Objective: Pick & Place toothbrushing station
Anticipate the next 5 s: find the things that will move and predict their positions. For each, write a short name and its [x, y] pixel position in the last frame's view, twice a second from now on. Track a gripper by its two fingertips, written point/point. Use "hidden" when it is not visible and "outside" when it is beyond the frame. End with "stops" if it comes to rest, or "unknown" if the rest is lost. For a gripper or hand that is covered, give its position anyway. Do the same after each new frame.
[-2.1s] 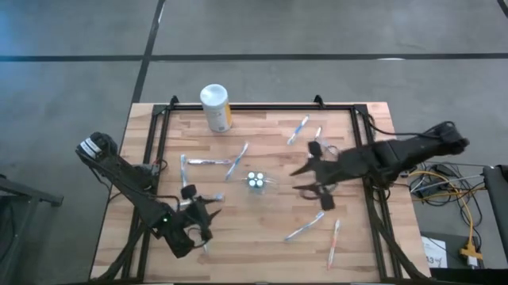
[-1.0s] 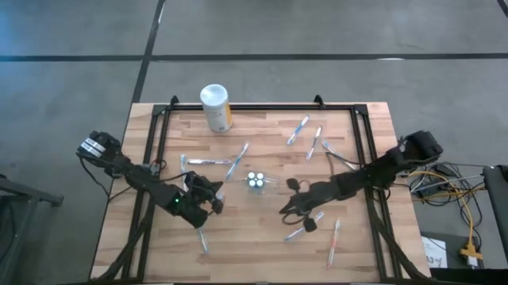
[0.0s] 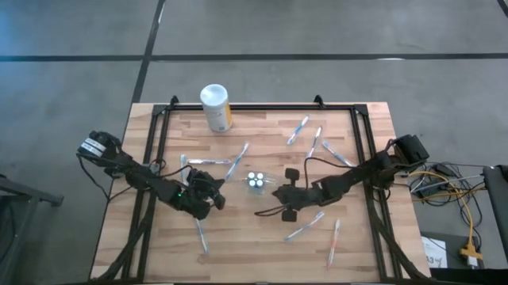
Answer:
purple and white toothbrush: [209, 162] [209, 162] [209, 162] [209, 162] [209, 162] [209, 162] [212, 163] [222, 169] [232, 175] [254, 185] [264, 187]
robot's left gripper: [224, 180]/[224, 180] [225, 180]/[225, 180] [226, 184]/[226, 184] [206, 170]/[206, 172] [205, 159]/[207, 169] [204, 156]/[206, 165] [207, 160]/[208, 162] [214, 151]/[214, 151] [233, 166]/[233, 166] [259, 184]/[259, 184] [268, 188]/[268, 188]
robot's right gripper: [273, 193]/[273, 193] [275, 188]/[275, 188] [278, 191]/[278, 191] [289, 197]/[289, 197] [298, 194]/[298, 194] [298, 193]/[298, 193] [298, 193]/[298, 193] [298, 193]/[298, 193] [301, 189]/[301, 188] [284, 202]/[283, 187] [269, 198]/[270, 181]

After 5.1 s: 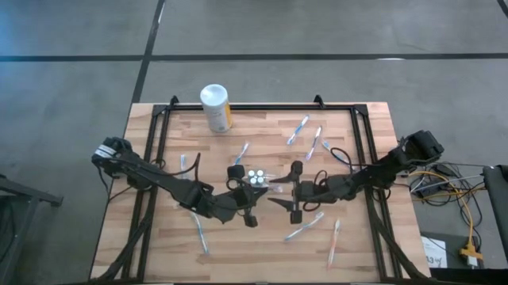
purple and white toothbrush: [265, 187] [269, 186] [272, 185] [273, 179] [273, 171] [271, 167] [267, 167] [265, 171] [263, 177] [263, 181] [263, 181]
robot's left gripper: [268, 188]/[268, 188] [268, 188]/[268, 188] [265, 191]/[266, 193] [251, 202]/[252, 204] [240, 204]/[241, 206] [236, 200]/[237, 202] [223, 188]/[223, 189] [216, 169]/[218, 171] [228, 142]/[229, 143] [237, 145]/[238, 146] [241, 150]/[244, 156]
robot's right gripper: [268, 197]/[269, 182] [268, 193]/[269, 188] [271, 185]/[271, 185] [274, 171]/[274, 170] [274, 163]/[274, 163] [266, 167]/[267, 166] [266, 169]/[267, 166] [265, 173]/[267, 165] [276, 189]/[277, 181] [293, 183]/[294, 177] [294, 183]/[295, 177]

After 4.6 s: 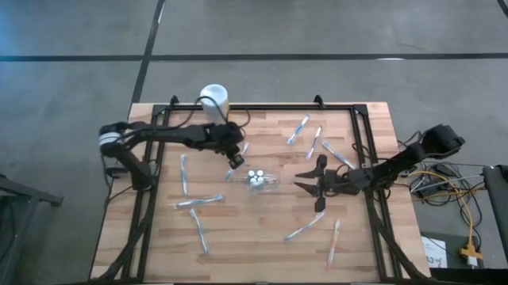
light blue wrapped toothbrush: [200, 202] [200, 202] [200, 202] [200, 202] [200, 202] [200, 202] [200, 202] [200, 202] [200, 202] [205, 198] [224, 179]
robot's left gripper: [238, 147]/[239, 149] [242, 151]/[245, 157] [242, 154]/[243, 156] [242, 149]/[242, 149] [228, 149]/[229, 152] [200, 165]/[203, 169] [203, 194]/[204, 200] [200, 195]/[201, 203] [200, 197]/[202, 204] [207, 197]/[207, 198] [228, 175]/[228, 175]

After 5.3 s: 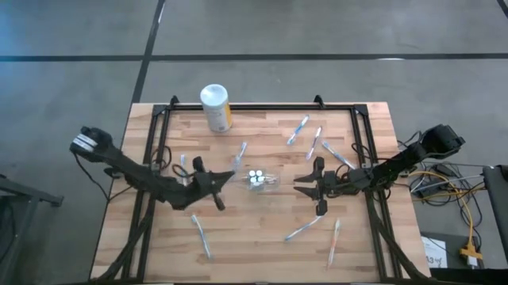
light blue wrapped toothbrush: [233, 170] [239, 169] [244, 168] [248, 167] stops
robot's left gripper: [234, 171]/[234, 171] [248, 168]/[248, 168] [245, 167]/[245, 167] [243, 169]/[244, 170] [239, 166]/[243, 173] [218, 190]/[219, 194] [211, 226]/[211, 226] [195, 242]/[195, 242] [191, 220]/[191, 221] [202, 205]/[202, 205] [214, 207]/[214, 207]

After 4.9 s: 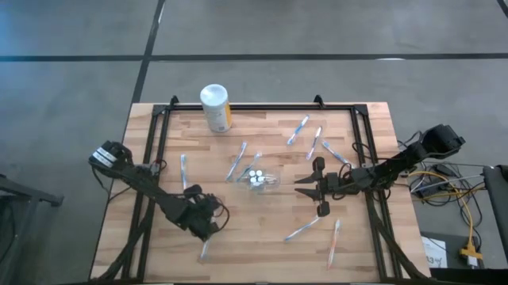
light blue wrapped toothbrush: [209, 237] [209, 236] [210, 236] [210, 236] hidden hidden [210, 237] [211, 234] [218, 218] [226, 194] [232, 172]
robot's left gripper: [213, 207]/[213, 207] [220, 217]/[220, 218] [222, 223]/[222, 223] [219, 225]/[221, 227] [216, 222]/[222, 227] [216, 222]/[222, 228] [207, 222]/[213, 228] [209, 220]/[213, 226] [216, 209]/[217, 209] [221, 176]/[221, 176] [235, 172]/[235, 172]
robot's right gripper: [295, 188]/[294, 183] [295, 188]/[295, 182] [287, 186]/[286, 182] [282, 191]/[281, 189] [283, 191]/[282, 189] [283, 193]/[282, 191] [283, 193]/[282, 191] [284, 196]/[283, 194] [295, 222]/[294, 220] [300, 233]/[299, 231] [296, 236]/[295, 234]

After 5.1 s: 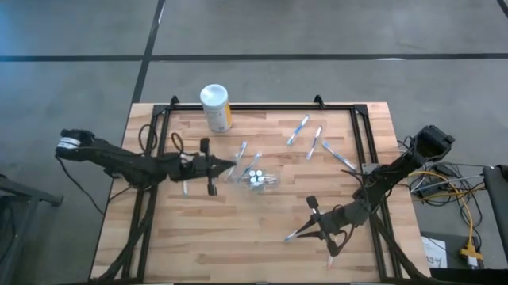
light blue wrapped toothbrush: [233, 167] [245, 168] stops
robot's left gripper: [236, 164]/[236, 164] [245, 165]/[245, 165] [245, 165]/[245, 165] [241, 162]/[242, 167] [220, 185]/[220, 189] [214, 188]/[214, 188] [216, 172]/[216, 172] stops
robot's right gripper: [296, 236]/[295, 234] [297, 236]/[296, 234] [296, 237]/[295, 235] [296, 236]/[295, 234] [294, 235]/[293, 232] [290, 192]/[290, 190] [299, 159]/[298, 159] [301, 144]/[300, 137] [299, 143]/[296, 135] [299, 140]/[296, 132] [298, 135]/[295, 128]

